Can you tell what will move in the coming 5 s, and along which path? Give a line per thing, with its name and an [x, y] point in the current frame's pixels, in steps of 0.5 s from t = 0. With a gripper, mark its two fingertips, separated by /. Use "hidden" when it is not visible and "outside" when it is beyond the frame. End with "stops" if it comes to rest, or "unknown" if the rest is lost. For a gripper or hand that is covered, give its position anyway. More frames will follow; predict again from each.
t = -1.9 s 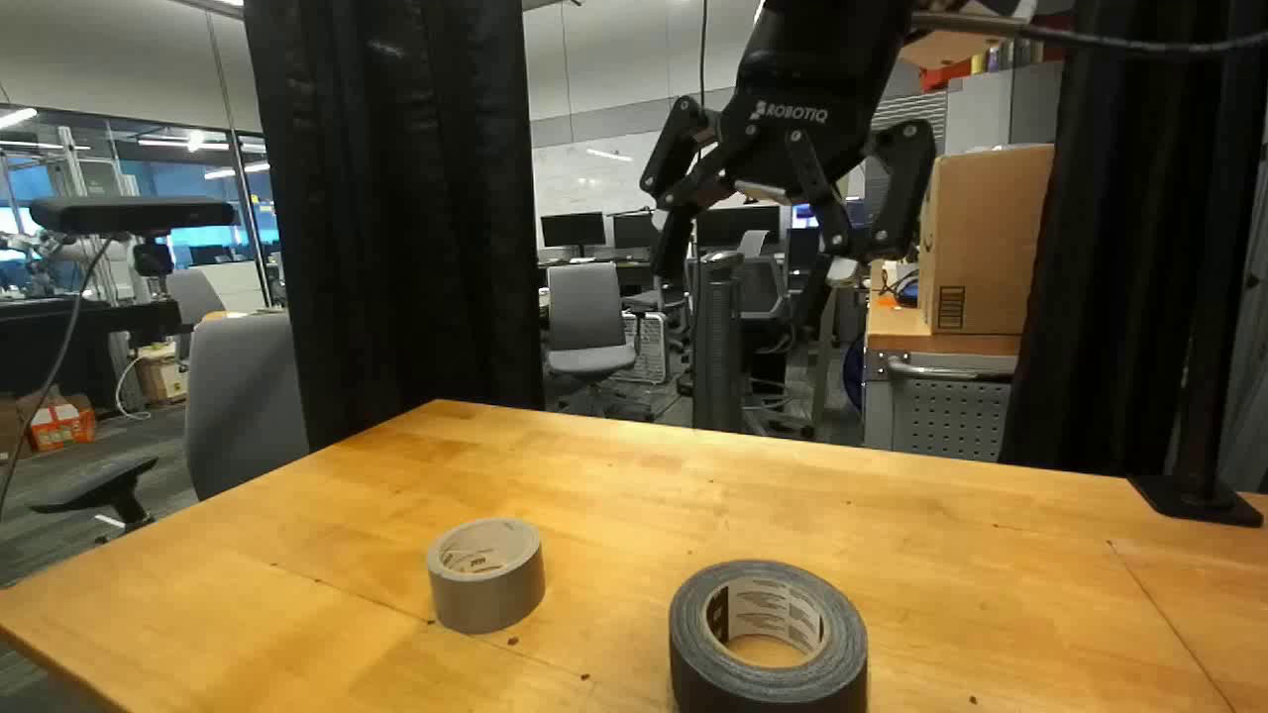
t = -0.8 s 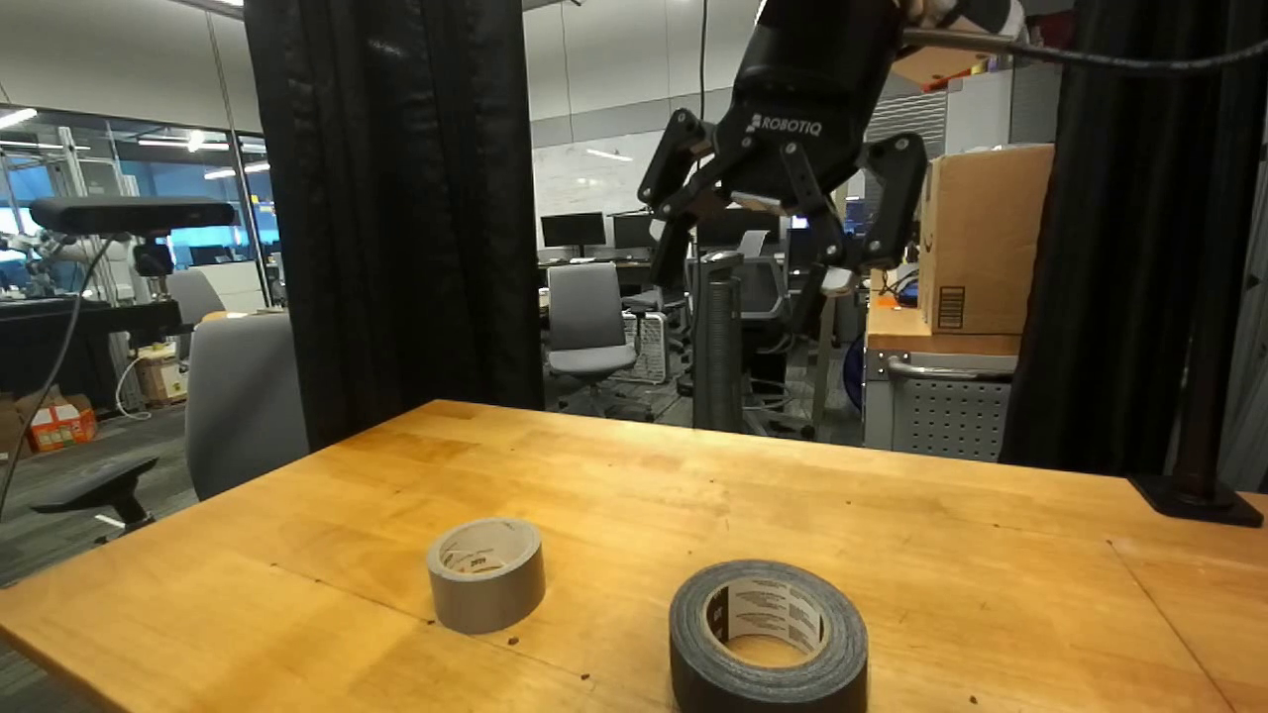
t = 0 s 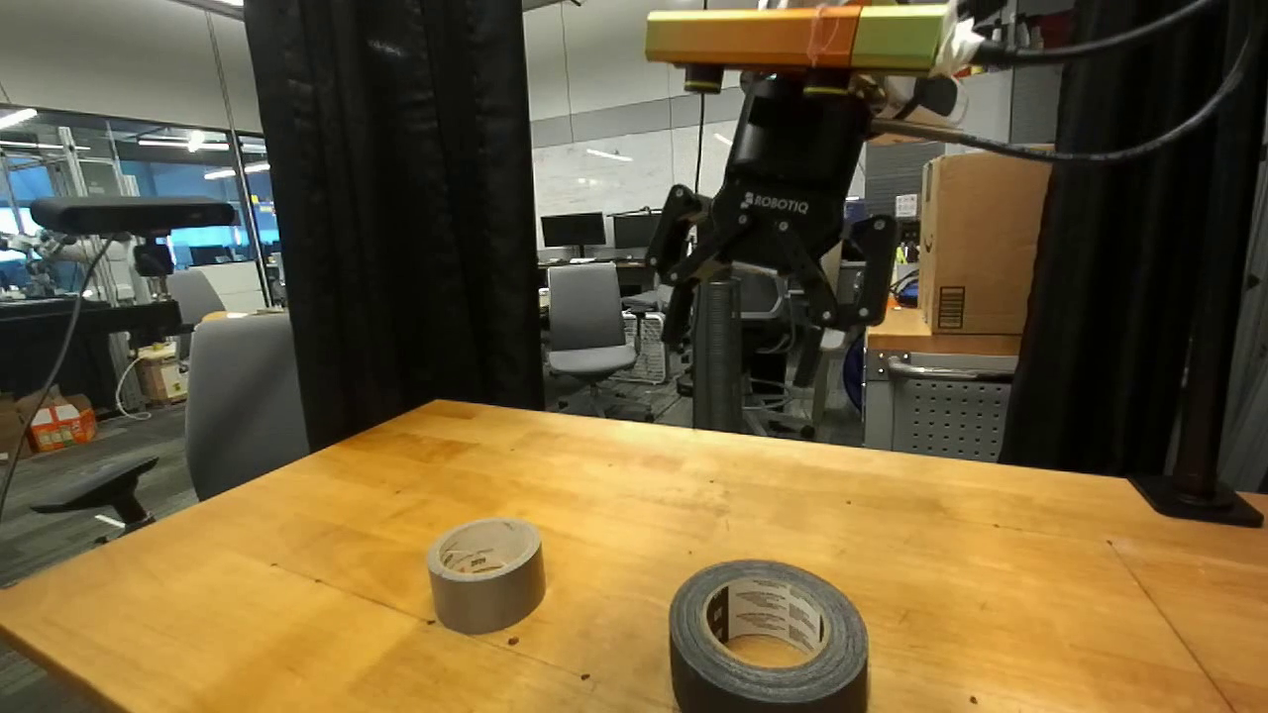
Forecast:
black tape roll: [769, 650] [769, 650] [769, 650] [769, 650] [769, 650] [769, 650] [769, 650] [769, 650] [770, 650] [778, 655] [799, 642]
gripper: [801, 389]/[677, 349] [775, 471]/[652, 420] [771, 500]/[652, 450] [769, 504]/[654, 461] [761, 557]/[645, 510] [759, 586]/[643, 537] [751, 608]/[638, 559] [754, 622]/[643, 573] [734, 638]/[662, 604] [719, 632]/[680, 615] [736, 620]/[697, 605]

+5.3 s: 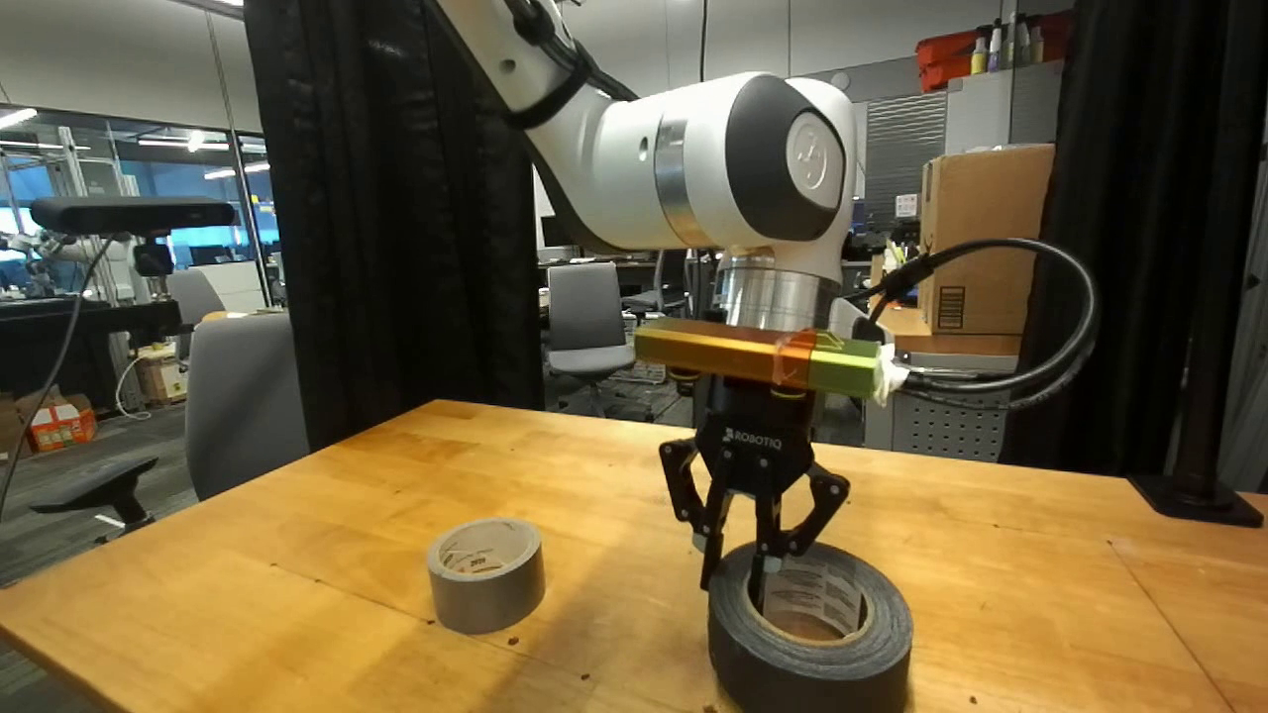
black tape roll: [810, 636] [816, 602] [810, 531] [800, 504] [790, 503] [793, 513] [795, 519] stops
gripper: [751, 605]/[711, 591] [761, 576]/[721, 565] [762, 502]/[726, 497] [761, 493]/[727, 490] [747, 488]/[716, 486] [753, 498]/[723, 496] [757, 502]/[726, 499] [782, 487]/[716, 483] stops

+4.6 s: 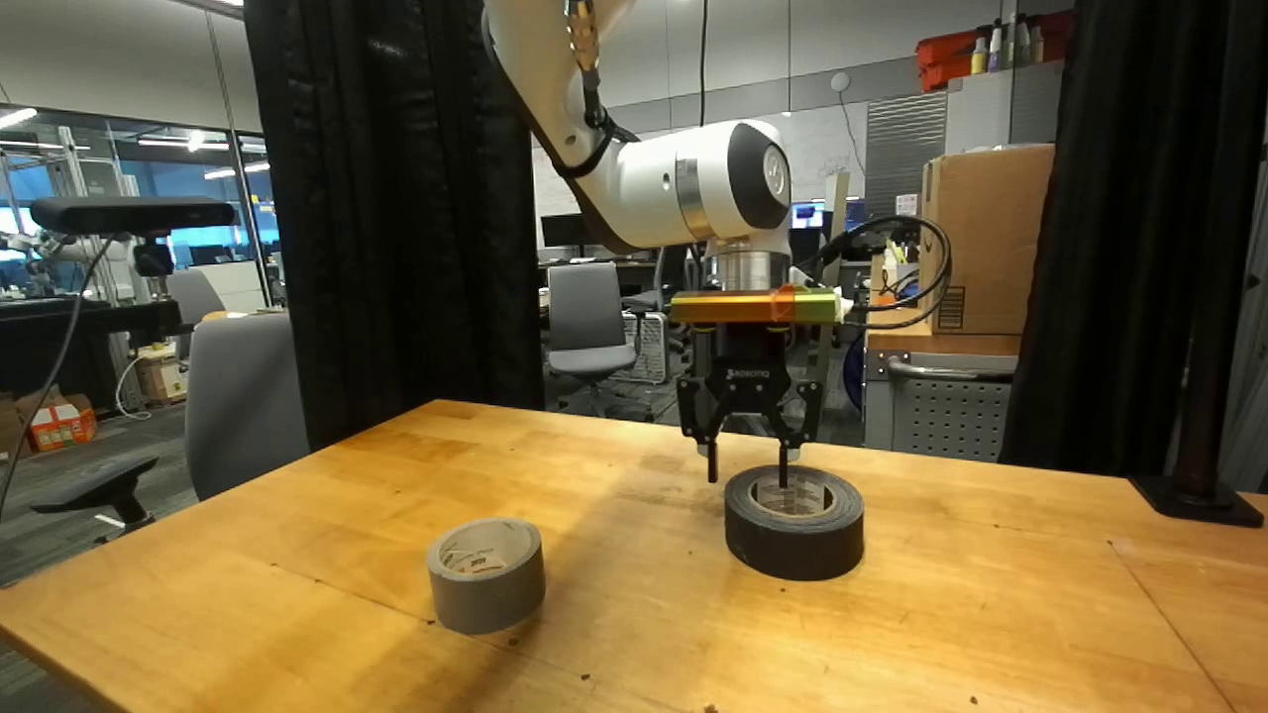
gripper: [781, 488]/[716, 484] [788, 491]/[704, 486] [781, 525]/[690, 516] [771, 519]/[682, 511] [783, 469]/[695, 468] [771, 463]/[680, 462] [743, 498]/[651, 494] [723, 487]/[632, 485] [708, 477]/[615, 476] [682, 490]/[589, 491] [662, 485]/[568, 488]

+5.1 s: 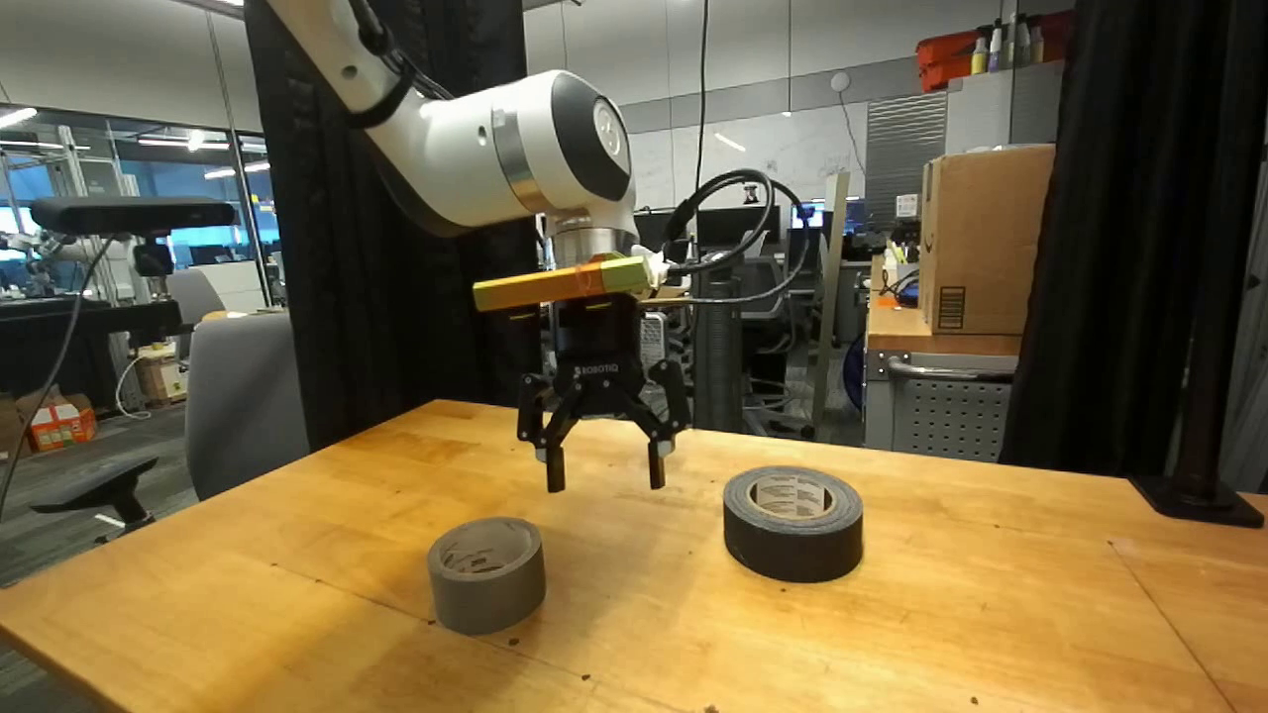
gripper: [655, 487]/[561, 491] [646, 490]/[551, 497] [658, 486]/[562, 501] [663, 483]/[564, 507] [620, 500]/[523, 507] [571, 507]/[481, 495] [561, 506]/[470, 491] [547, 525]/[443, 509] [522, 542]/[405, 524] [522, 555]/[405, 536] [569, 573]/[457, 558]

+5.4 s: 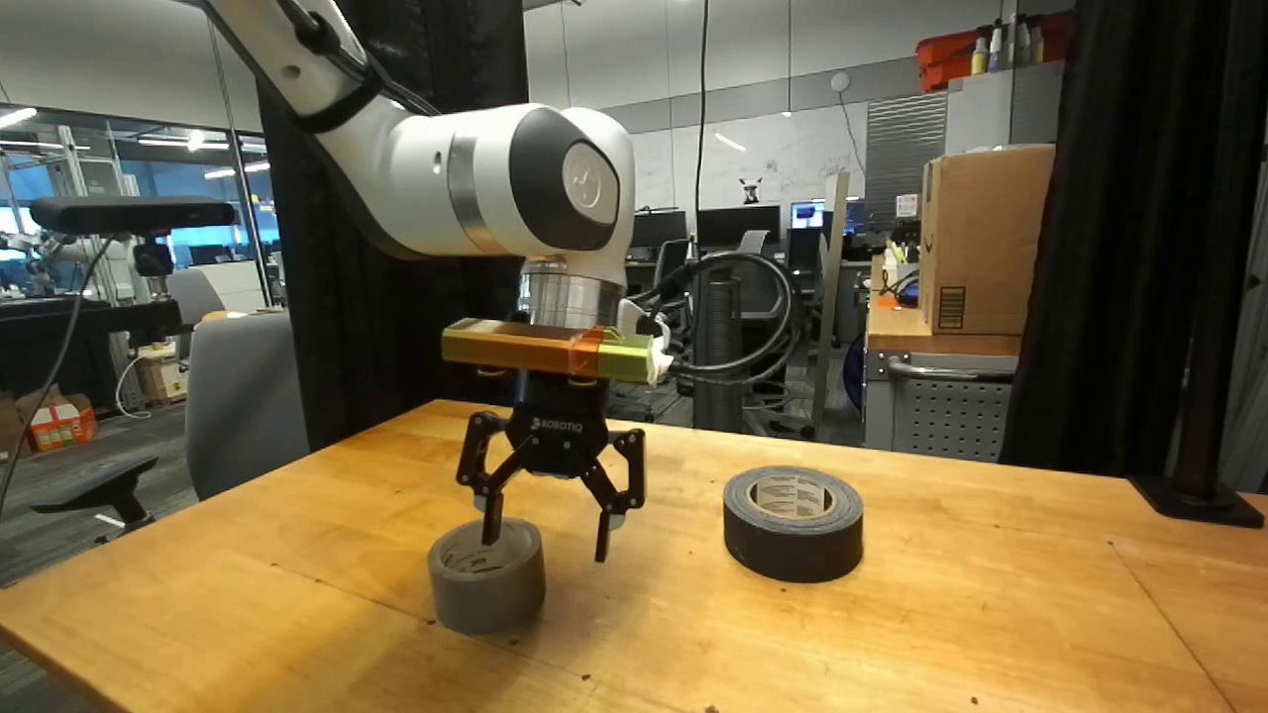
grey tape roll: [485, 576] [485, 576] [485, 576] [487, 576] [517, 578] [519, 580] [529, 582] [536, 584] [552, 540] [575, 495] [614, 491]
gripper: [596, 557]/[494, 543] [603, 553]/[507, 536] [609, 574]/[514, 555] [606, 611]/[517, 588] [581, 617]/[544, 606] [600, 620]/[528, 598] [592, 621]/[549, 609] [586, 620]/[571, 616] [603, 565]/[589, 562] [625, 522]/[611, 520] [671, 518]/[656, 517]

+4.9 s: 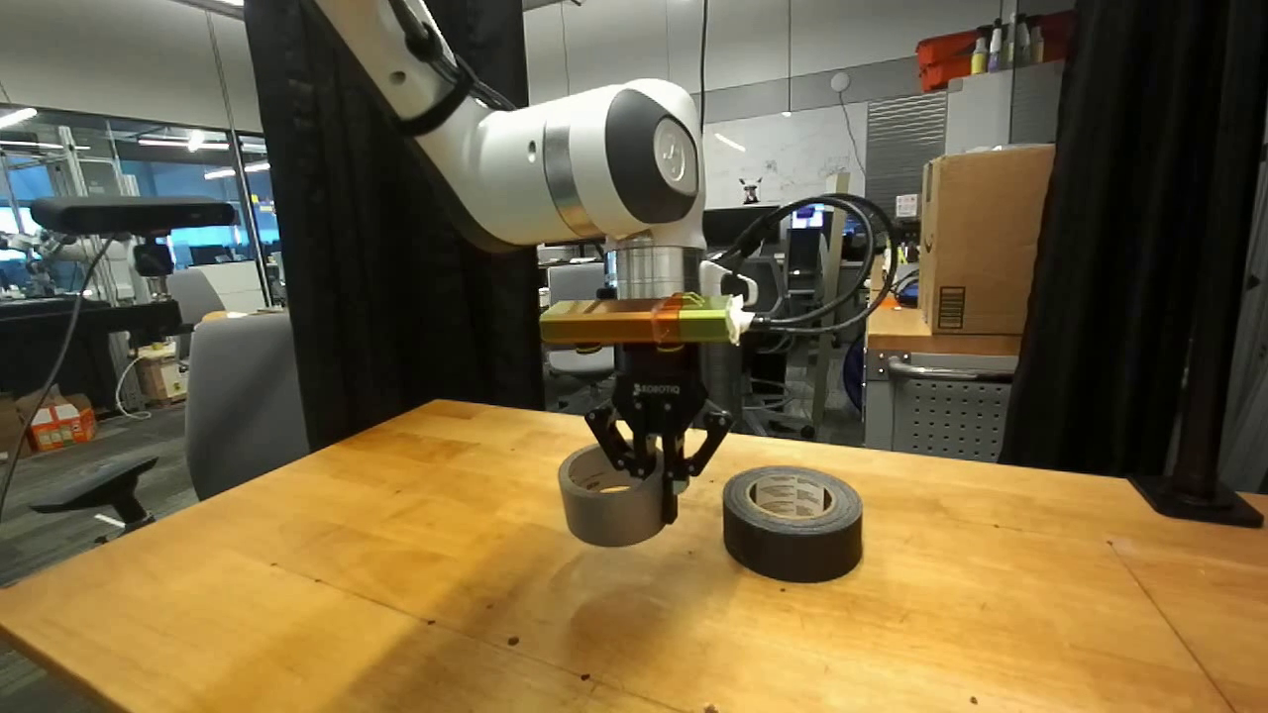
grey tape roll: [612, 495] [628, 468] [654, 454] [671, 442] [664, 390] [656, 338] [643, 322] [671, 362] [714, 420] [743, 458] [743, 456]
gripper: [668, 521]/[653, 519] [683, 490]/[669, 489] [711, 472]/[696, 472] [730, 462]/[715, 463] [731, 374]/[716, 375] [713, 352]/[699, 354] [696, 346]/[683, 346] [750, 390]/[735, 389] [821, 492]/[803, 488] [788, 494]/[772, 491] [804, 493]/[787, 491]

